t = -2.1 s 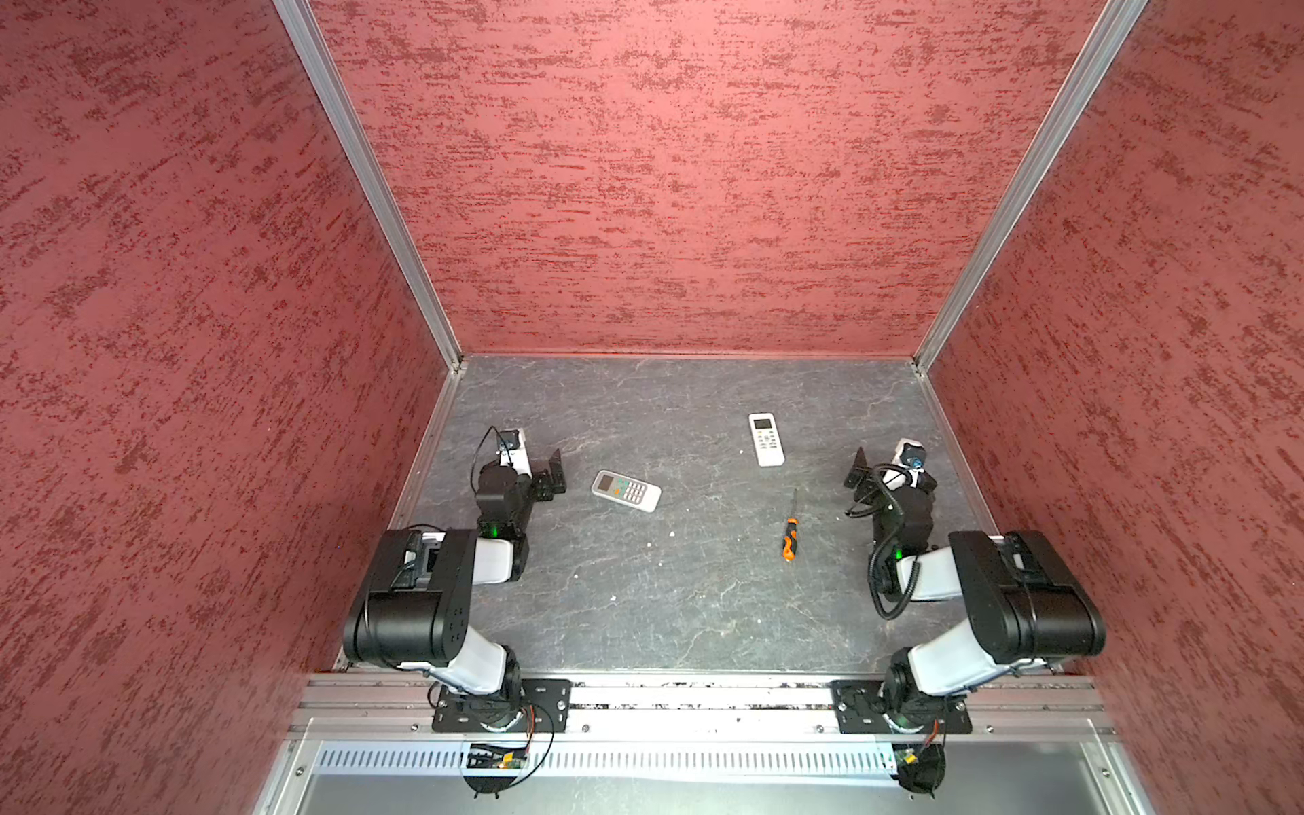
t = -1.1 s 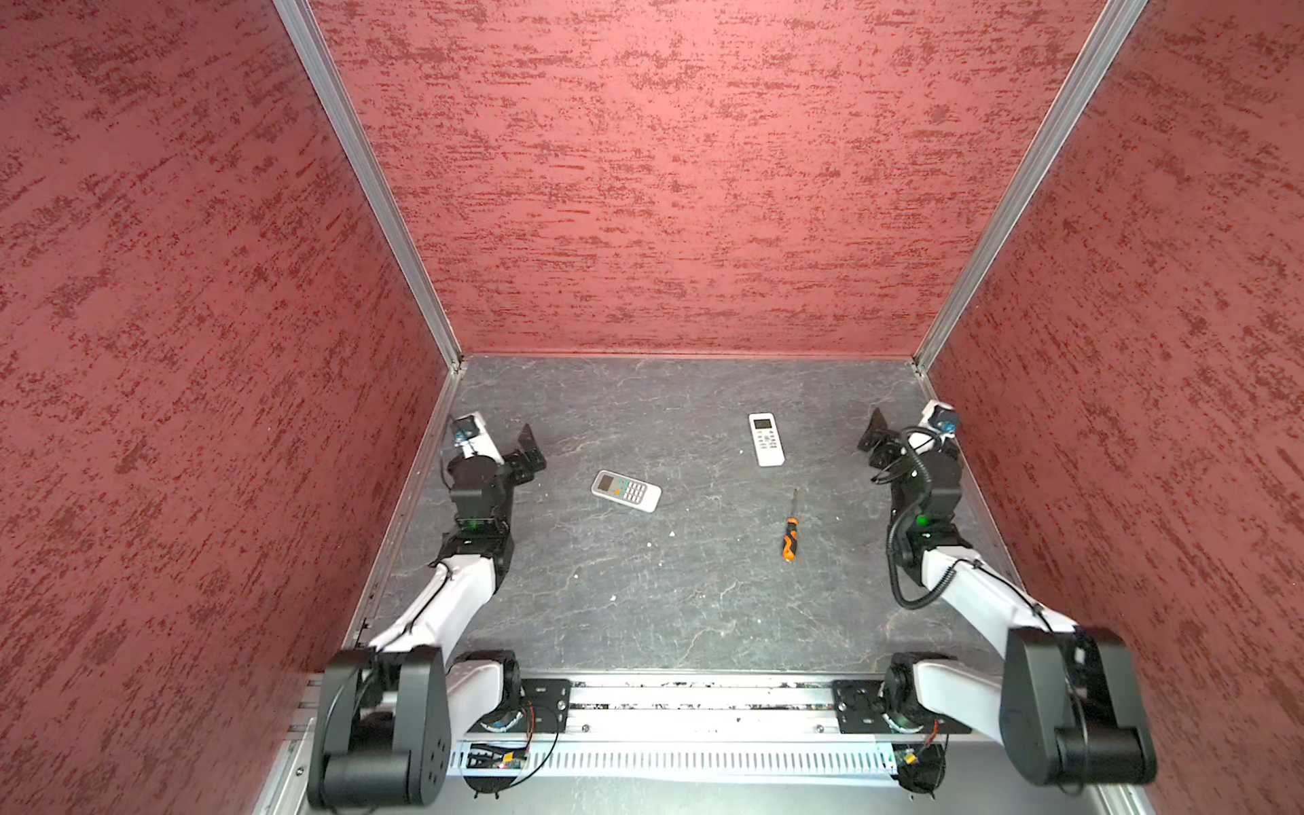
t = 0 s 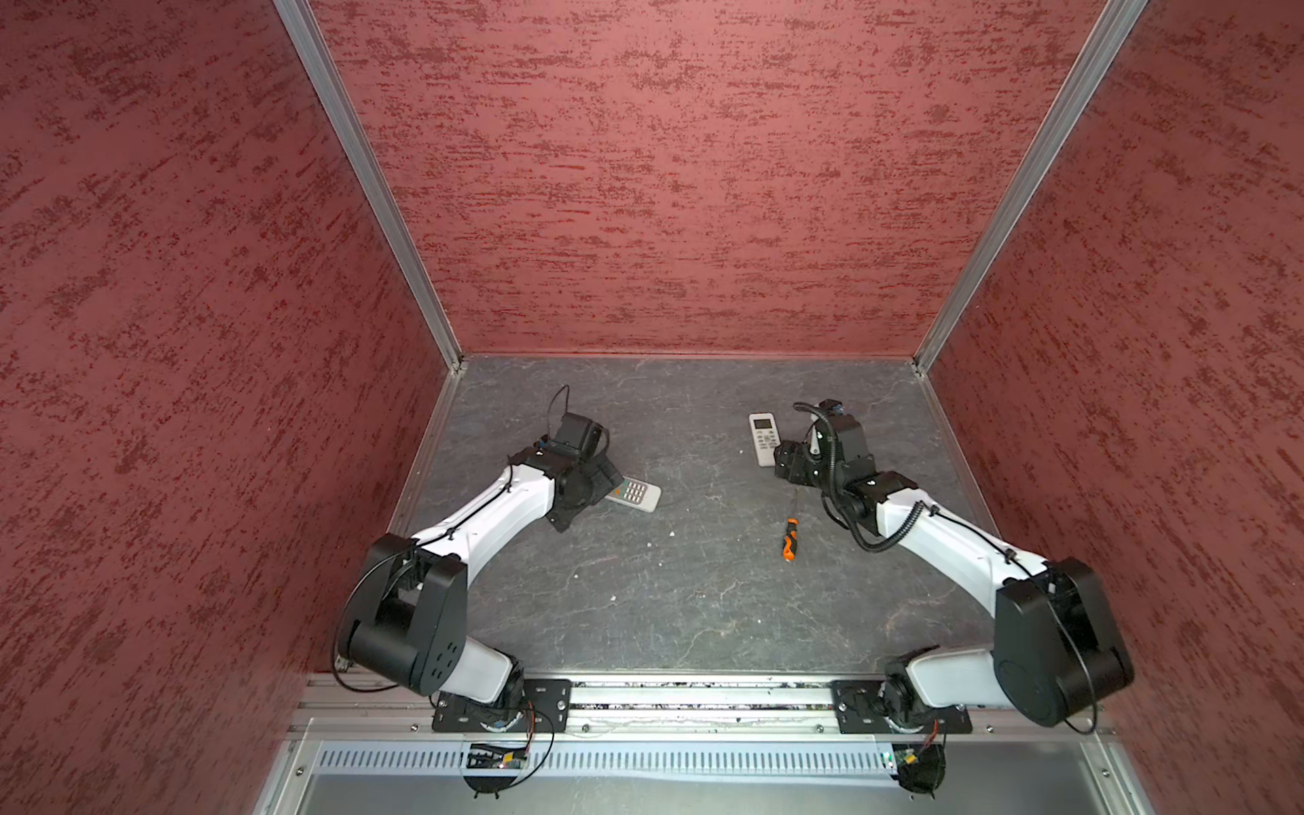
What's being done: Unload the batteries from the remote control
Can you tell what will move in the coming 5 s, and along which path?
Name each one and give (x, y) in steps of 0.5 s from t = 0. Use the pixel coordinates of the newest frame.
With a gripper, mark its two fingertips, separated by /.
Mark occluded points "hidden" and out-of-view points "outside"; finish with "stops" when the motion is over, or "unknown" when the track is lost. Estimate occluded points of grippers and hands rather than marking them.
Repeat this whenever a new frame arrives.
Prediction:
white remote with coloured buttons: (626, 491) (626, 491) (626, 491) (626, 491) (626, 495) (623, 501) (641, 497) (651, 492) (656, 486) stops
robot's left gripper: (572, 511)/(611, 481) (605, 501)/(641, 469) (609, 502)/(645, 472) (607, 507)/(643, 479) (607, 507)/(635, 487) (609, 507)/(630, 492) (628, 500)/(648, 483) (640, 495)/(659, 478) (647, 486)/(666, 469) stops
robot's right gripper: (777, 452)/(815, 458) (771, 456)/(809, 461) (767, 447)/(807, 450) (763, 445)/(803, 448) (759, 445)/(797, 447) (738, 456)/(773, 456) (699, 471)/(721, 469) (679, 484)/(696, 483) (671, 488)/(687, 486) (668, 488)/(680, 488) (669, 485)/(674, 485)

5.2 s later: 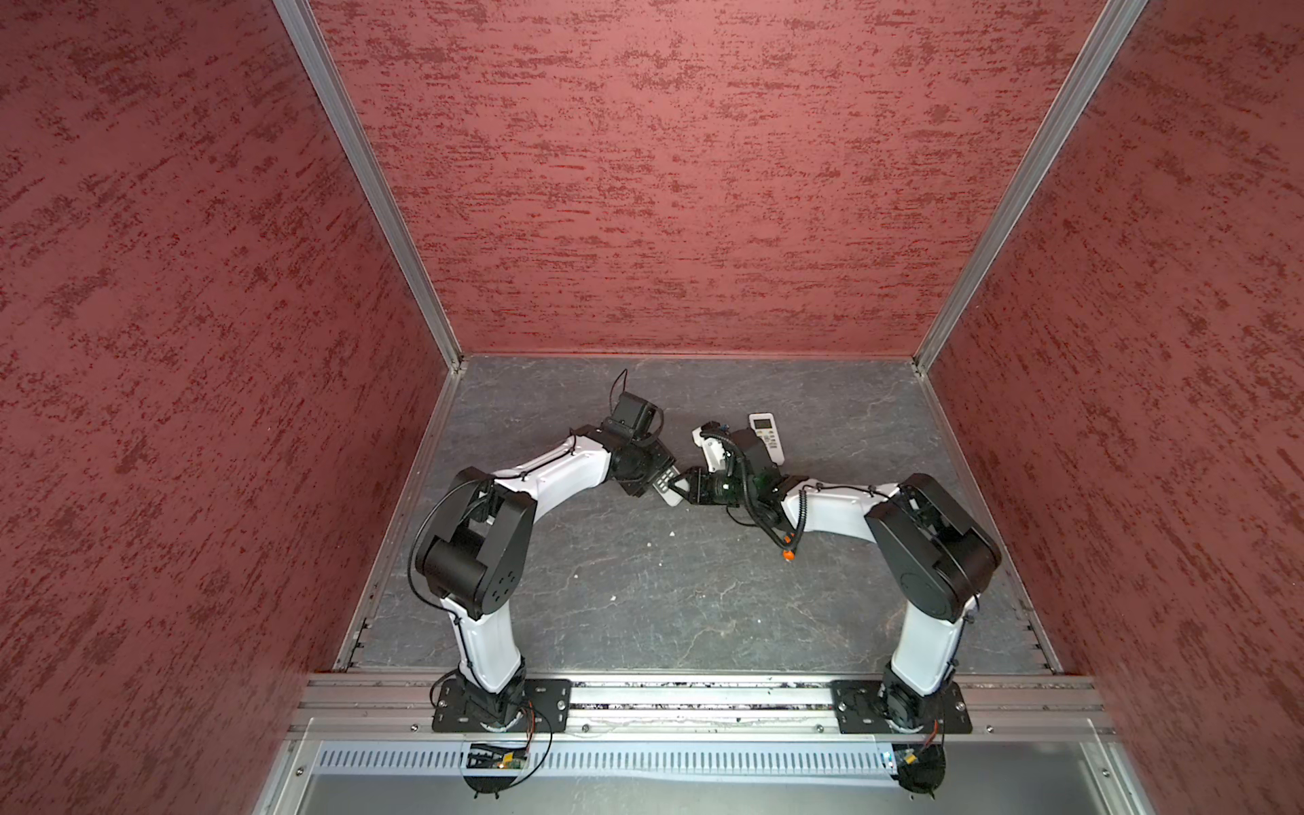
white remote with coloured buttons: (660, 479) (655, 478) (648, 478) (643, 481) (640, 483) (641, 481) (638, 470) (634, 464) (636, 456) (641, 443) (642, 440)
small white battery cover: hidden hidden hidden hidden hidden hidden hidden (656, 475) (659, 466) (665, 451) (666, 448)
robot's left gripper: (653, 480)/(672, 462) (633, 469)/(653, 445) (623, 489)/(644, 465) (623, 488)/(640, 473) (620, 481)/(632, 473) (625, 483)/(630, 478) (621, 465)/(626, 460) (620, 450)/(623, 445) (618, 425)/(620, 421) stops
robot's right gripper: (669, 484)/(674, 485) (671, 491)/(676, 489) (659, 502)/(665, 497) (653, 500)/(659, 494) (650, 502)/(655, 496) (646, 502)/(652, 497) (639, 496)/(663, 475) (668, 463)/(696, 454) (681, 437)/(700, 442) (676, 438)/(694, 445) (667, 436)/(682, 442)

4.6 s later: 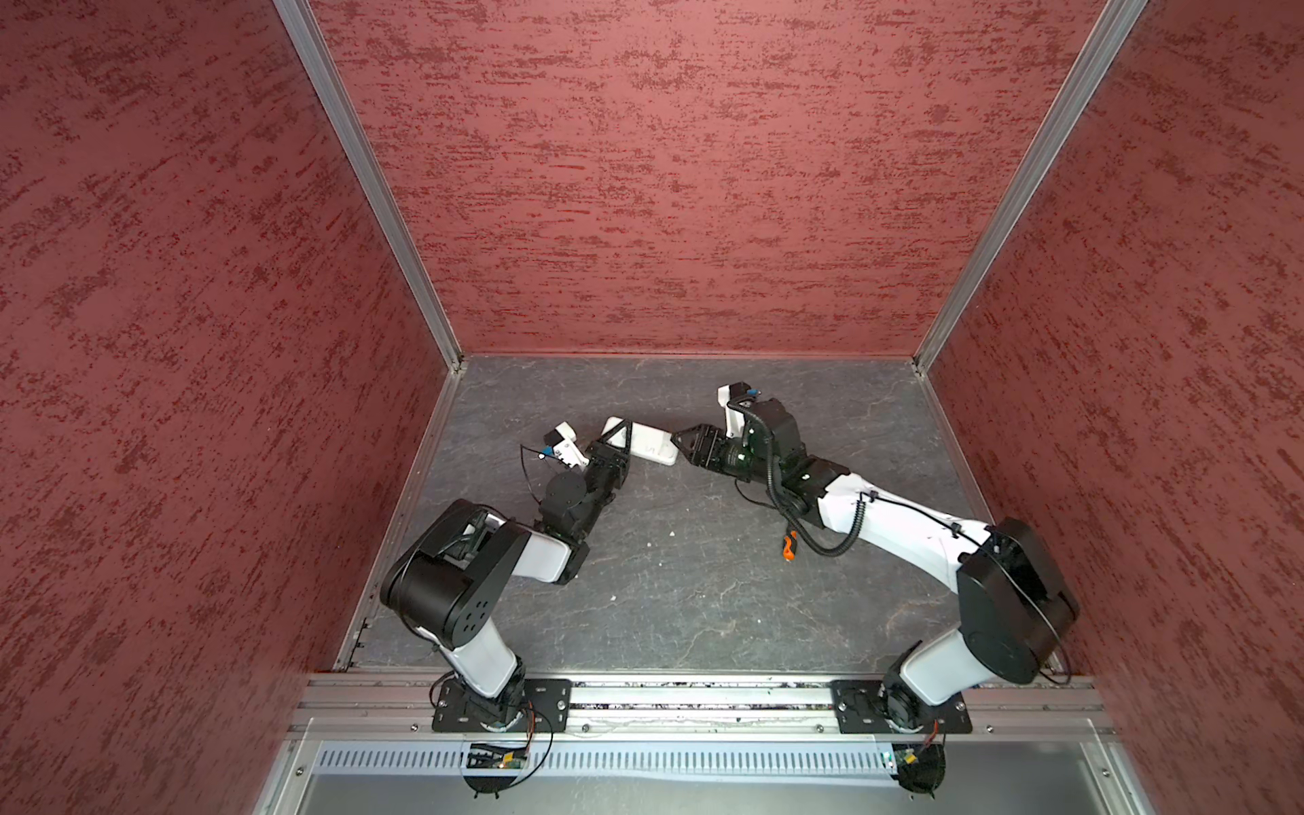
white remote with coloured buttons: (642, 440) (642, 440) (642, 440) (641, 441) (642, 442) (641, 442) (637, 441) (636, 441) (639, 447) (651, 462) (666, 481)
robot's left gripper: (628, 425)/(628, 421) (629, 424)/(629, 421) (628, 424)/(628, 421) (627, 424)/(627, 421) (629, 425)/(629, 422) (626, 424)/(626, 421) (626, 425)/(626, 422) (624, 425)/(624, 422) (627, 429)/(627, 426) (636, 440)/(637, 436) (655, 465)/(656, 461)
robot's right gripper: (674, 436)/(692, 442) (665, 439)/(680, 444) (662, 443)/(674, 448) (662, 444)/(674, 449) (663, 446)/(675, 451) (662, 446)/(676, 452) (664, 447)/(673, 452) (668, 450)/(671, 451) (671, 454)/(674, 455) (737, 432)/(740, 434) (825, 469)/(829, 471)

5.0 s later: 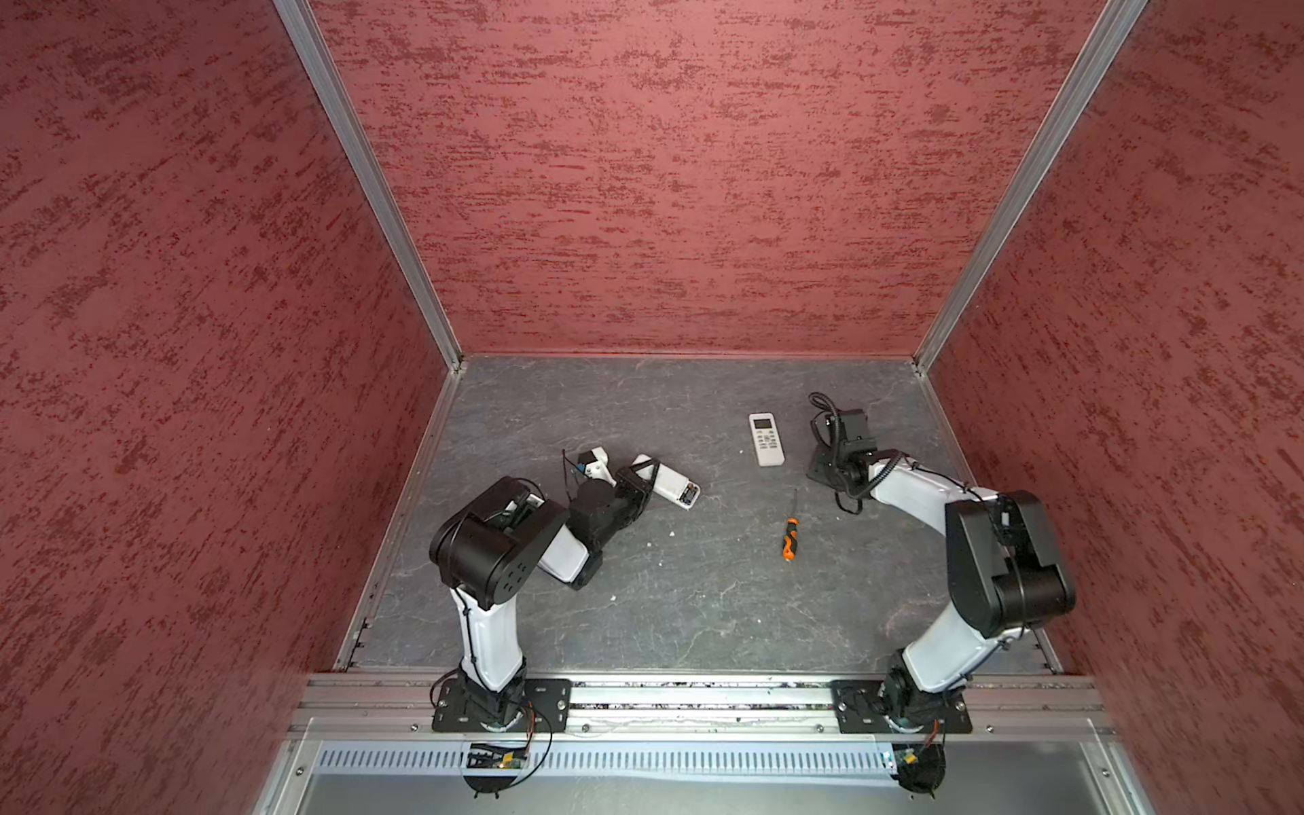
white remote with coloured buttons: (666, 481) (668, 490) (670, 499) (670, 509) (669, 520) (670, 533) (668, 537) (665, 538) (664, 538) (656, 535) (642, 529)
robot's left gripper: (655, 465)/(656, 461) (662, 475)/(664, 471) (662, 484)/(664, 480) (659, 496)/(663, 492) (657, 503)/(661, 499) (652, 522)/(661, 511) (634, 538)/(652, 519) (611, 530)/(620, 520) (610, 497)/(621, 487) (599, 495)/(610, 484) (593, 501)/(603, 489)
robot's right gripper: (825, 469)/(829, 471) (836, 467)/(848, 471) (830, 459)/(853, 466) (822, 446)/(846, 455) (816, 447)/(841, 457) (816, 445)/(842, 455) (802, 446)/(829, 455) (752, 498)/(753, 498) (714, 560)/(715, 560) (694, 556)/(694, 556) (677, 530)/(678, 530)

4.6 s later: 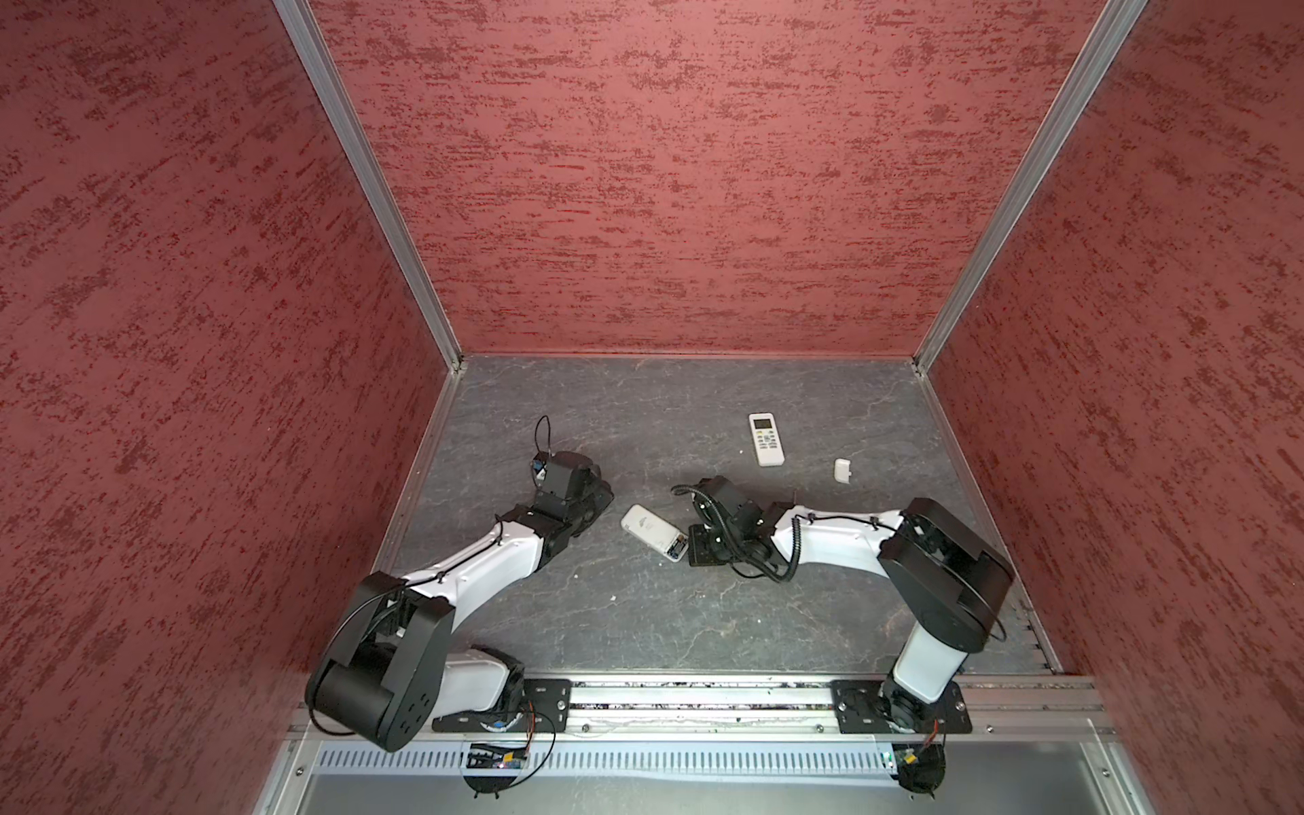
white remote with coloured buttons: (654, 534) (639, 528) (628, 524) stops
orange and black screwdriver: (790, 530) (790, 530) (790, 530) (790, 530) (790, 530) hidden (744, 503) (734, 500) (718, 496) (708, 492) (707, 490)
robot's left gripper: (597, 495)/(607, 484) (591, 502)/(602, 490) (582, 519)/(594, 504) (597, 494)/(612, 478) (610, 487)/(626, 473) (623, 478)/(638, 465) (639, 473)/(653, 460) (671, 467)/(685, 457) (683, 466)/(696, 457) (675, 470)/(688, 461) (674, 475)/(686, 467)
robot's right gripper: (689, 553)/(690, 553) (675, 527)/(675, 527) (669, 512)/(673, 512) (735, 508)/(760, 510) (772, 530)/(800, 534) (782, 543)/(793, 544) (752, 520)/(763, 518) (728, 520)/(737, 518) (717, 518)/(724, 515) (705, 514)/(711, 511) (707, 510)/(714, 508)

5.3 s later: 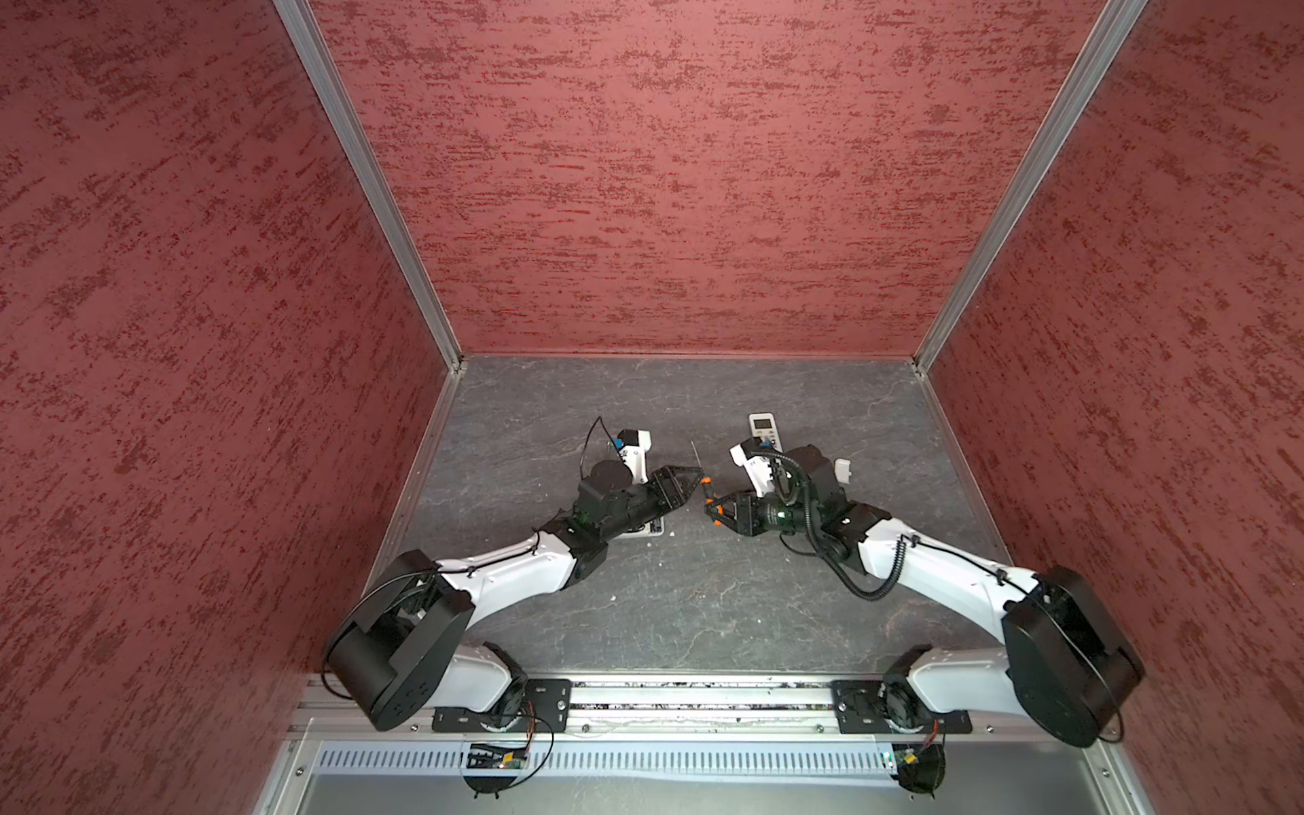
orange and black screwdriver: (707, 489) (705, 487) (703, 481) (696, 460) (690, 460) (684, 455) (681, 451) (682, 453) (681, 459) (683, 470) (693, 483)
robot's left gripper: (689, 478)/(702, 472) (708, 472)/(717, 467) (710, 467)/(714, 466) (693, 428)/(696, 424) (678, 440)/(681, 436) (675, 438)/(679, 433) (676, 434)/(680, 429) (677, 436)/(680, 432) (672, 444)/(676, 440) (635, 464)/(650, 446) (593, 469)/(611, 452)
robot's right gripper: (705, 509)/(712, 507) (704, 508)/(710, 506) (703, 503)/(710, 501) (694, 483)/(712, 478) (688, 461)/(705, 461) (679, 447)/(690, 448) (675, 447)/(686, 449) (676, 448)/(682, 449) (673, 456)/(679, 457) (680, 477)/(686, 478) (690, 490)/(696, 491)

